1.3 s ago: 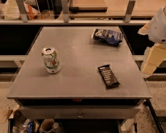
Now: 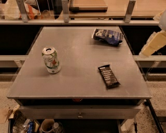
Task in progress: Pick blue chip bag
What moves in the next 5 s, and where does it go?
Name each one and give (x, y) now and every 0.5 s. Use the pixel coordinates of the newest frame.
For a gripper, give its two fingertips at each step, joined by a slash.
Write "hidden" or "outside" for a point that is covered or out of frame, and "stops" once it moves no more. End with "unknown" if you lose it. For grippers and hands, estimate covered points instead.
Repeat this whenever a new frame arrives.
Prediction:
robot gripper with yellow fingers: (142, 56)/(154, 18) (137, 52)/(152, 19) (132, 47)/(149, 19) (127, 46)/(146, 23) (120, 47)/(140, 28) (115, 47)/(135, 31) (111, 47)/(131, 32) (108, 47)/(126, 33) (107, 46)/(122, 34) (107, 45)/(116, 35) (108, 44)/(109, 39)

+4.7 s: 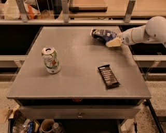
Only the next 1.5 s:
blue chip bag: (105, 37) (105, 36) (107, 32) (105, 29)
robot gripper with yellow fingers: (107, 45)/(115, 35) (109, 42)/(110, 38) (111, 37)/(112, 33) (110, 34)/(112, 31)

